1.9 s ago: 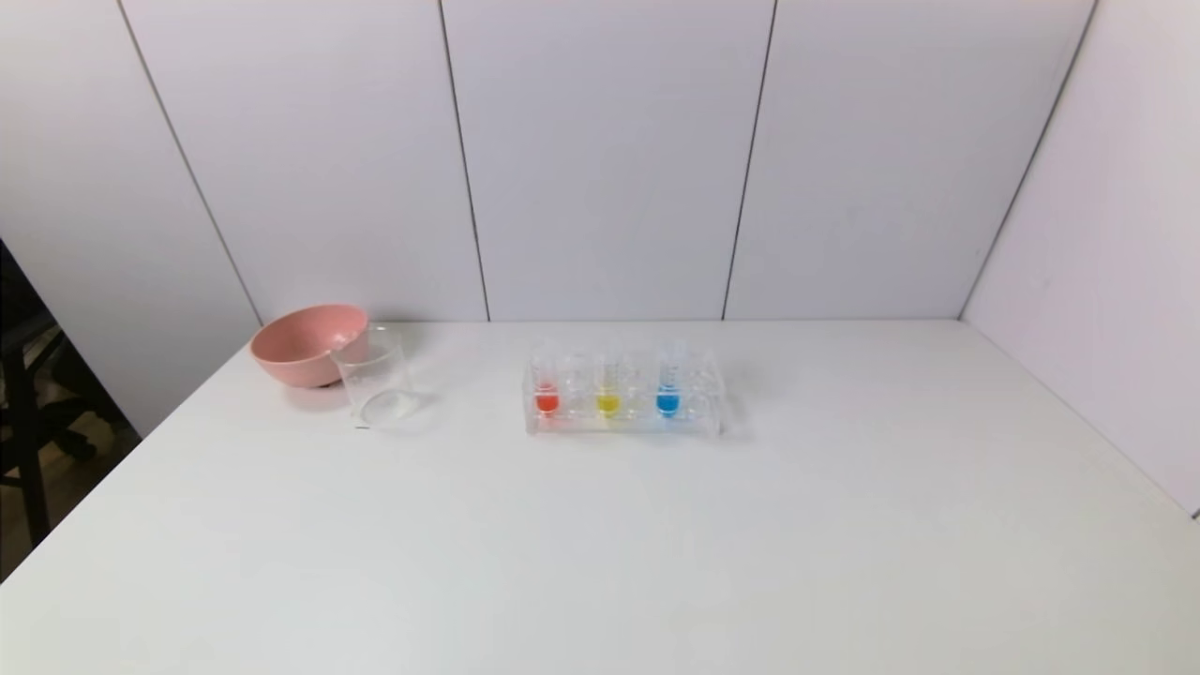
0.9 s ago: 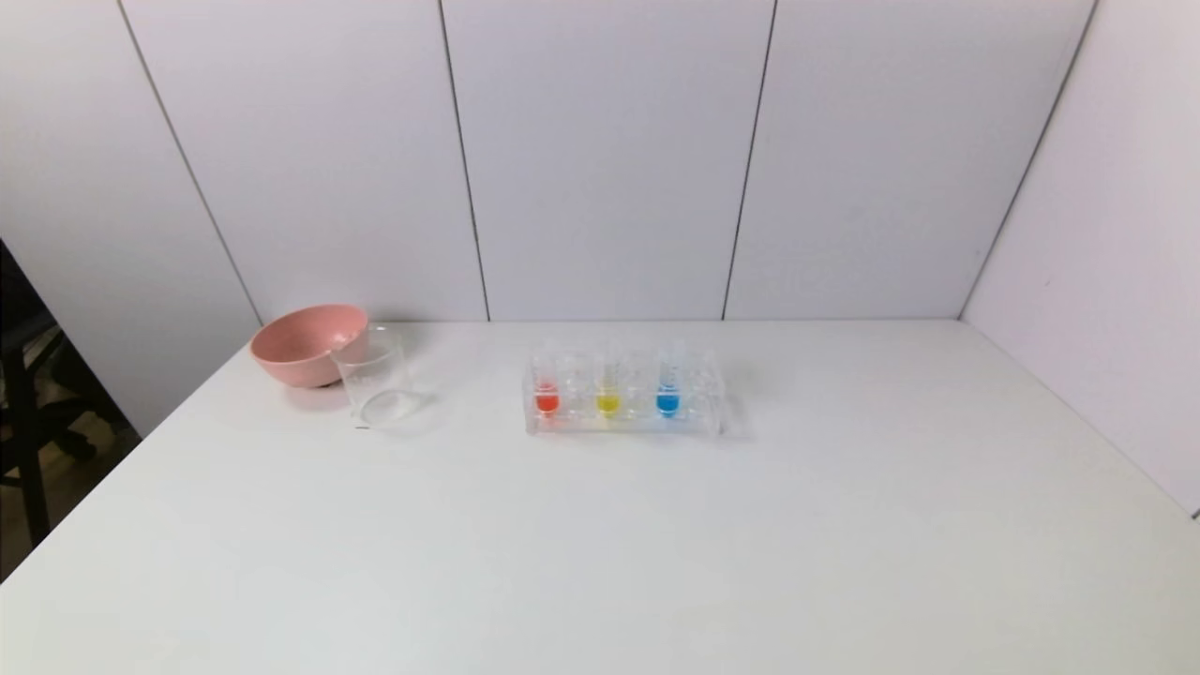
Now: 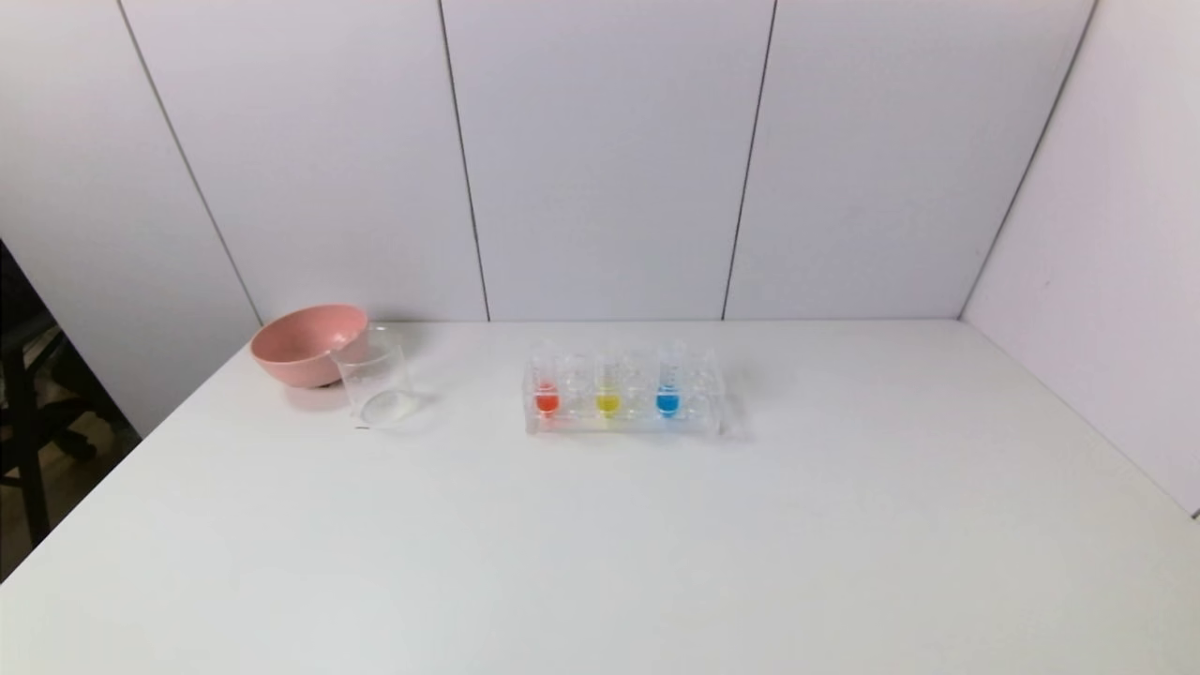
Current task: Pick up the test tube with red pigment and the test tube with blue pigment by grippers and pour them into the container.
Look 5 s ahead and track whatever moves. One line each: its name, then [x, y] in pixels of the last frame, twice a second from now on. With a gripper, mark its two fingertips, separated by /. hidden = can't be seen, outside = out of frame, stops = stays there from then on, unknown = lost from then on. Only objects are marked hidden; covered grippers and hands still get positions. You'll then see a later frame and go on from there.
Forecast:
robot's left gripper: outside outside outside/[31, 560] [24, 331]/[148, 349] [187, 247]/[282, 260] [304, 249]/[373, 267] [384, 265]/[430, 295] [428, 278]/[461, 317] [468, 299]/[484, 345] [500, 309]/[516, 353] [526, 317]/[542, 362]

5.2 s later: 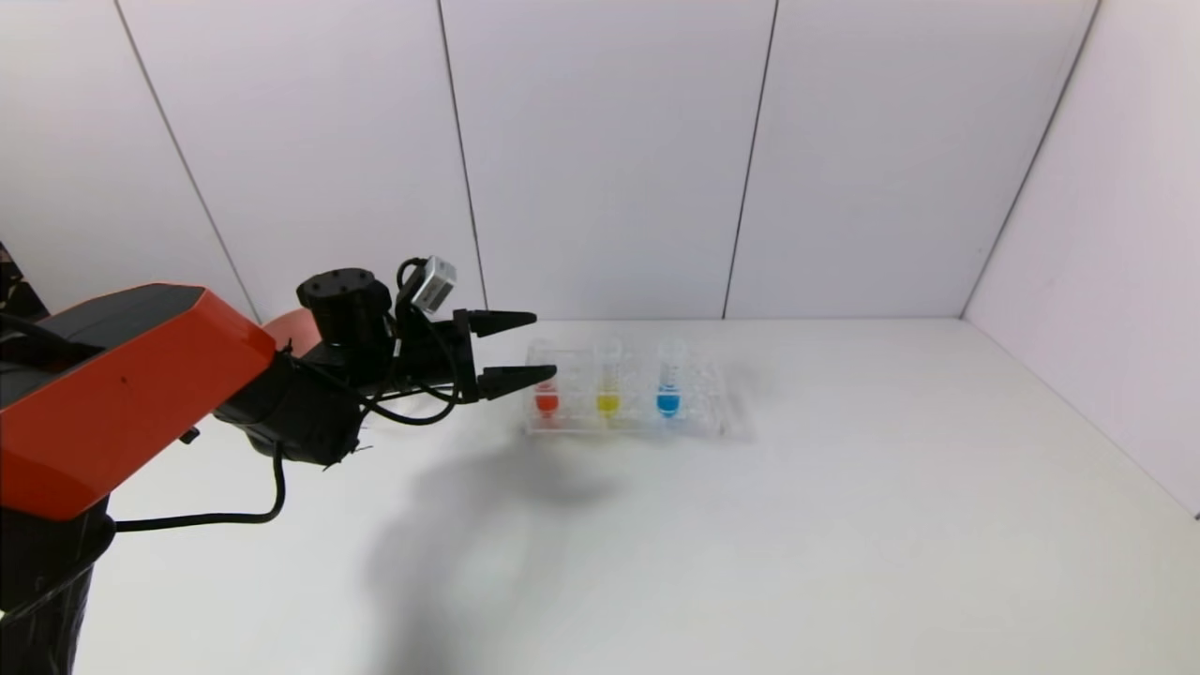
test tube with red pigment: [546, 381] [546, 381] [546, 381] [546, 381] [546, 381] [546, 380] [546, 379] [546, 379] [545, 374] [540, 363] [533, 344]
robot's left gripper: [533, 323]/[549, 367] [543, 339]/[559, 379] [547, 339]/[562, 380] [551, 345]/[566, 385] [552, 349]/[568, 388] [555, 353]/[568, 385] [561, 366]/[565, 375] [561, 366]/[565, 375] [559, 359]/[563, 368] [555, 350]/[559, 359] [542, 325]/[546, 334]

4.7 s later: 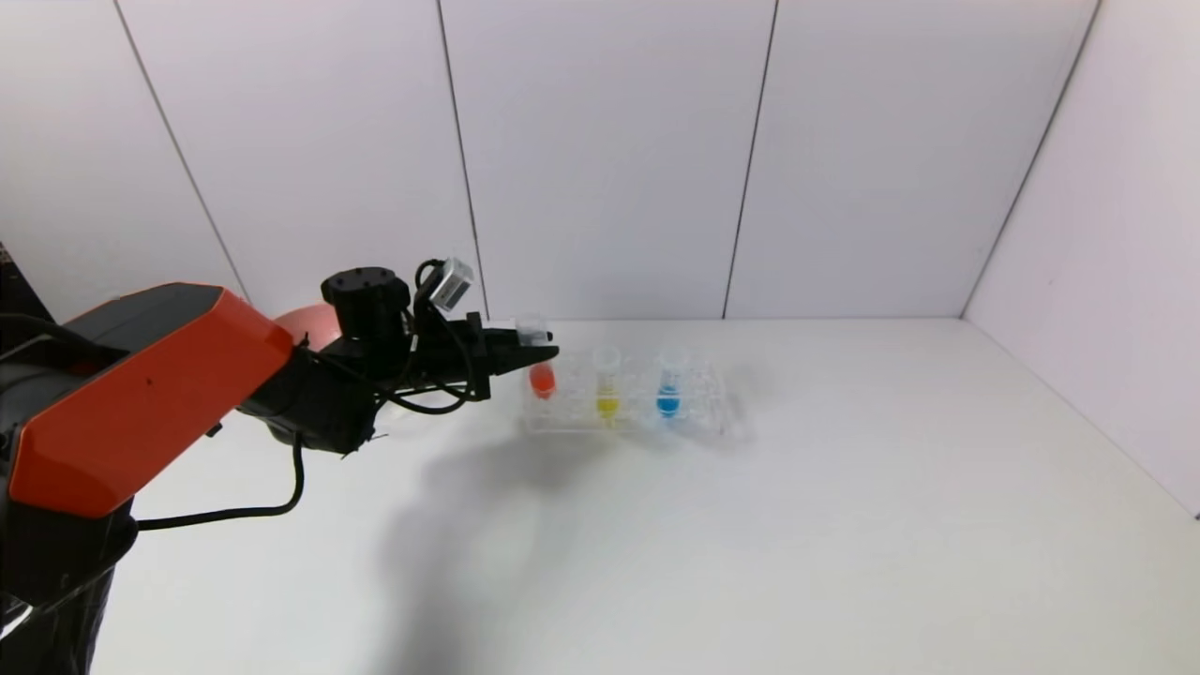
test tube with red pigment: [536, 356] [526, 332] [504, 305] [463, 281] [409, 260] [345, 252] [288, 253] [260, 253] [254, 257] [259, 260] [256, 272]
robot's left gripper: [547, 339]/[551, 348] [539, 312]/[543, 321] [517, 282]/[524, 290] [468, 268]/[481, 272] [407, 238]/[425, 240] [338, 231]/[358, 232] [281, 233]/[300, 233] [249, 235]/[270, 234] [246, 239]/[267, 238] [255, 243]/[275, 243] [257, 251]/[277, 252]

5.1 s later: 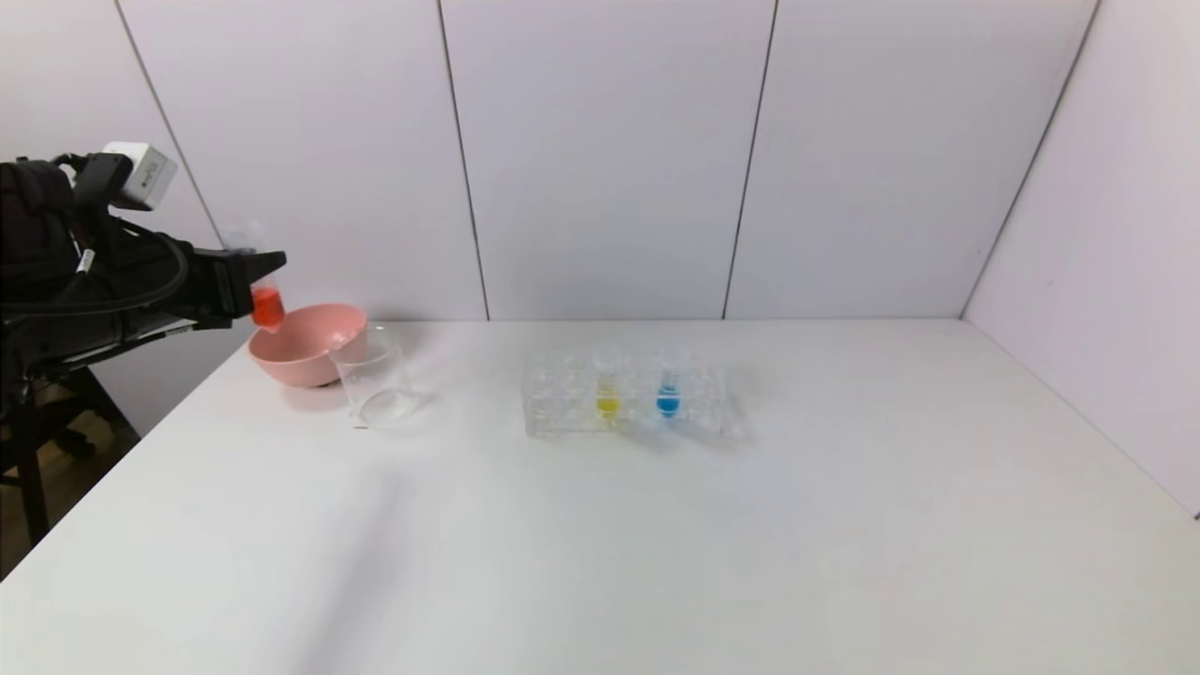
test tube with red pigment: [255, 276] [256, 281] [245, 285] [230, 294] [227, 298] [229, 310] [239, 311] [251, 311] [259, 317] [267, 323] [277, 325]
robot's left gripper: [255, 257]/[274, 259] [260, 259]/[278, 261] [247, 269]/[265, 273] [241, 275]/[257, 285] [242, 280]/[255, 294] [246, 294]/[255, 309] [254, 295]/[261, 312] [272, 297]/[277, 313] [271, 309]/[276, 325] [287, 310]/[292, 326] [295, 314]/[299, 329]

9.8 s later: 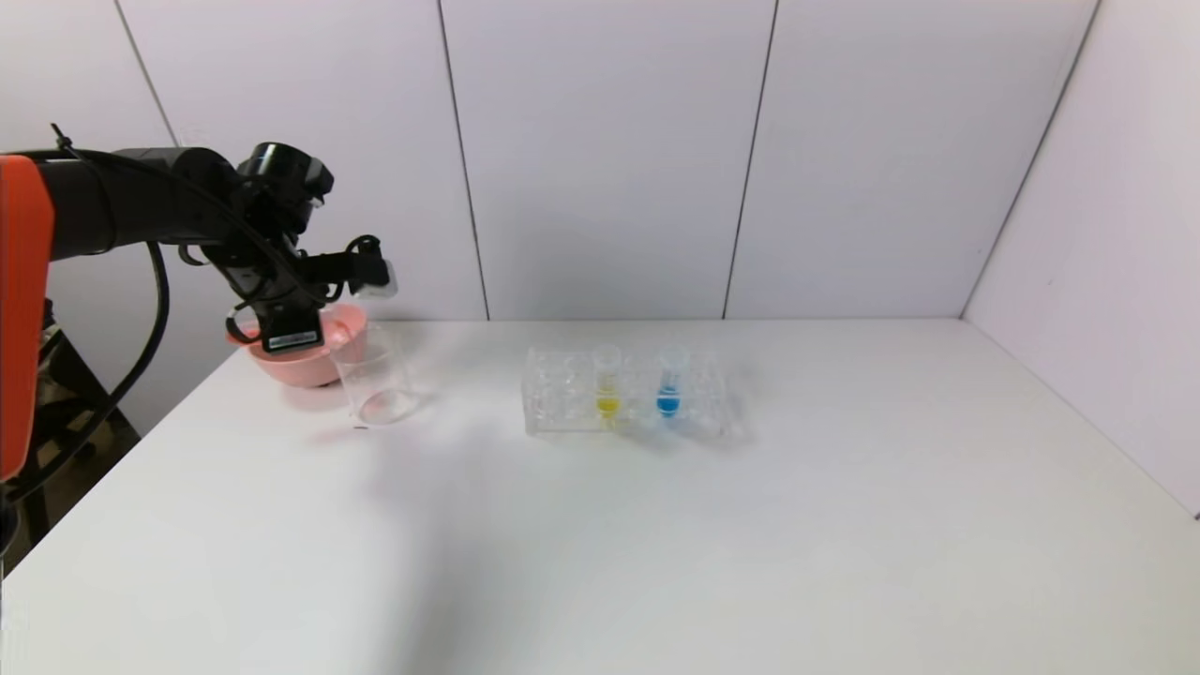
test tube with red pigment: [289, 334] [290, 334] [289, 334] [286, 334] [285, 332] [285, 332] [286, 331] [288, 329] [286, 320] [282, 291] [291, 274]
robot's left gripper: [304, 318]/[307, 335] [306, 319]/[310, 336] [304, 318]/[307, 336] [302, 320]/[305, 337] [297, 318]/[299, 336] [299, 318]/[301, 337] [301, 319]/[303, 337] [298, 320]/[299, 338] [293, 302]/[297, 321] [291, 262]/[303, 278] [310, 240]/[329, 247]

